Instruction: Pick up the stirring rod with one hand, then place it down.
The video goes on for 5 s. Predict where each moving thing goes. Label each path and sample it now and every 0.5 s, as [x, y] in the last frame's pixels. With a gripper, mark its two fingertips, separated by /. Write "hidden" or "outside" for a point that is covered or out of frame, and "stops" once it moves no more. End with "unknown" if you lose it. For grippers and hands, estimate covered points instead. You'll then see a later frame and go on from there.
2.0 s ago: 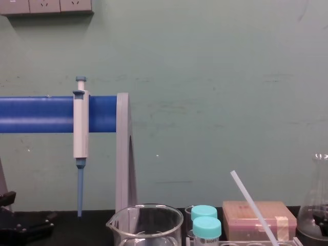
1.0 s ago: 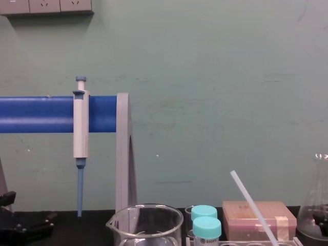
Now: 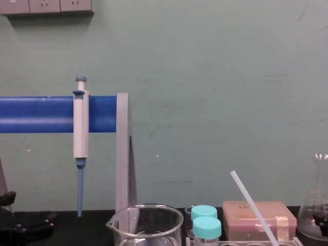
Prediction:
white translucent stirring rod: [270, 234] [270, 234] [270, 234] [270, 234] [270, 234] [270, 234] [270, 234] [271, 233] [274, 225] [280, 206] [281, 150]
right black gripper: [315, 219]/[327, 207] [303, 196]/[326, 183] [281, 187]/[308, 175] [245, 214]/[271, 199] [234, 215]/[262, 196] [234, 214]/[262, 196] [239, 210]/[256, 198] [246, 207]/[255, 201] [253, 197]/[260, 193] [263, 174]/[270, 170] [270, 116]/[279, 113]

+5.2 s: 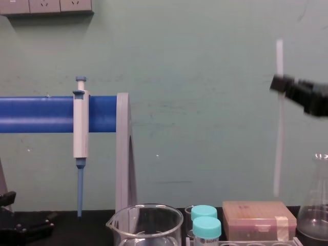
white translucent stirring rod: [280, 118] [283, 78] [283, 78] [282, 82] [280, 85] [279, 86] [278, 87] [278, 88] [278, 93] [285, 120] [299, 167]
right black gripper: [273, 83]/[281, 81] [277, 43]/[286, 42] [277, 43]/[286, 42] [275, 47]/[284, 45] [273, 51]/[282, 49] [272, 52]/[281, 51] [271, 53]/[281, 51] [271, 53]/[280, 52] [271, 58]/[280, 56] [276, 83]/[285, 81] [287, 126]/[296, 124]

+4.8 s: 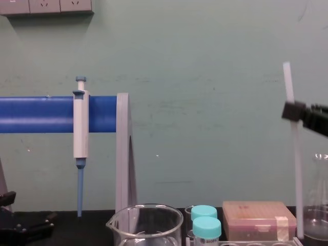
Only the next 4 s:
white translucent stirring rod: [296, 150] [297, 180] [289, 194] [287, 215] [283, 229] [276, 231] [271, 233] stops
right black gripper: [284, 110]/[294, 108] [284, 139]/[293, 137] [276, 156]/[285, 153] [272, 181]/[280, 178] [268, 197]/[277, 192] [264, 199]/[276, 190] [263, 199]/[280, 187] [303, 196]/[327, 185] [312, 232]/[327, 219]

